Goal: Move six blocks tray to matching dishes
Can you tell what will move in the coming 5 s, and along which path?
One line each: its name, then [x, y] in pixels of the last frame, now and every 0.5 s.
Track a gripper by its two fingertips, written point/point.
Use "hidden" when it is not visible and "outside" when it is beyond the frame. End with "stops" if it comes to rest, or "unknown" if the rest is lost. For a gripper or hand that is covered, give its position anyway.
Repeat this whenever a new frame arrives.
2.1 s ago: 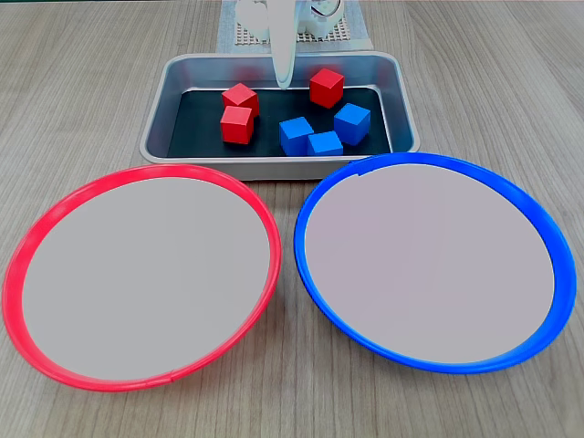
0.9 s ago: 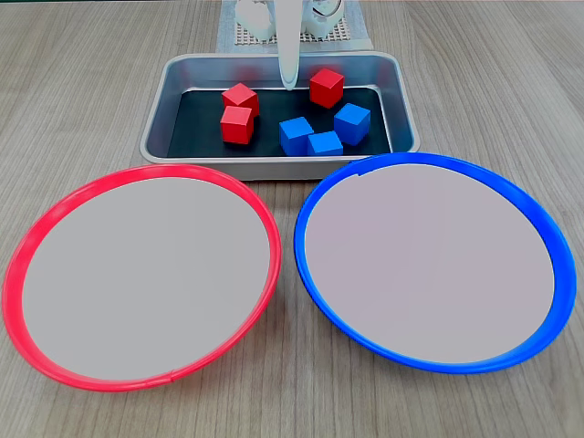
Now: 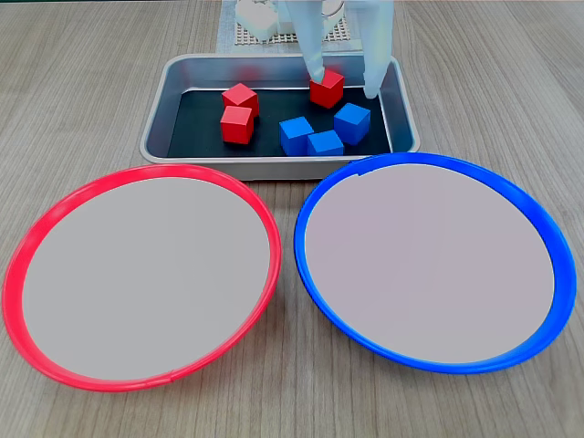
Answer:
blue block: [352, 124] [351, 106] [350, 88] [441, 251] [443, 279] [443, 279] [443, 279] [443, 279] [445, 284] [452, 303] [452, 303]
blue block: [325, 150] [325, 149] [325, 149] [325, 149] [325, 149] [325, 149] [323, 147] [336, 139] [400, 154] [380, 285] [380, 285]
blue block: [297, 137] [297, 137] [297, 137] [297, 137] [297, 137] [297, 137] [292, 138] [284, 140] stops
white robot gripper: [318, 82]/[370, 98] [325, 76]/[373, 93] [332, 70]/[375, 88] [398, 194]/[481, 214] [313, 38]/[338, 48] [332, 98]/[361, 134] [316, 125]/[341, 155] [321, 126]/[342, 151] [381, 123]/[418, 141] [368, 157]/[405, 177] [312, 141]/[344, 165]

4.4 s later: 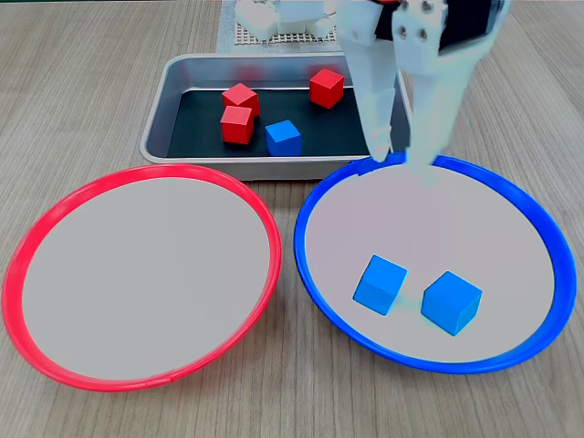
blue block: [284, 140] [283, 138] [282, 137] [400, 118] [426, 235] [429, 266] stops
red block: [237, 125] [237, 125] [237, 125] [237, 125] [237, 125] [237, 125] [239, 124] [242, 123] [231, 123] [130, 324] [152, 299]
white robot gripper: [380, 161]/[417, 180] [323, 145]/[356, 167] [267, 129]/[295, 155] [380, 113]/[419, 132] [379, 155]/[422, 173] [249, 78]/[286, 90] [222, 90]/[256, 99] [227, 133]/[259, 139] [207, 129]/[240, 146] [155, 187]/[150, 215] [201, 87]/[223, 99]

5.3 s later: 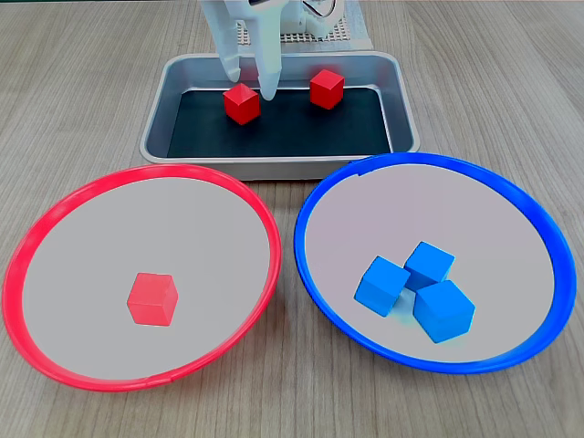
red block: [152, 299] [152, 299] [145, 298] [137, 297] [137, 297] [137, 297] [137, 297] [137, 297] [137, 297] [137, 279] [137, 279]
red block: [241, 103] [238, 101] [230, 188] [223, 274] [198, 271] [178, 269] [178, 269] [178, 269] [178, 269] [183, 258] [183, 258]
red block: [327, 89] [327, 89] [327, 89] [327, 89] [327, 89] [326, 88] [299, 92] [186, 114] [111, 157] [138, 316] [138, 316]
white robot gripper: [235, 81]/[268, 99] [225, 92]/[250, 113] [183, 136]/[193, 159] [141, 181]/[135, 205] [226, 112]/[246, 136] [293, 63]/[335, 85] [277, 89]/[310, 107] [186, 112]/[191, 132] [121, 151]/[112, 175] [197, 68]/[194, 78] [289, 80]/[290, 88]

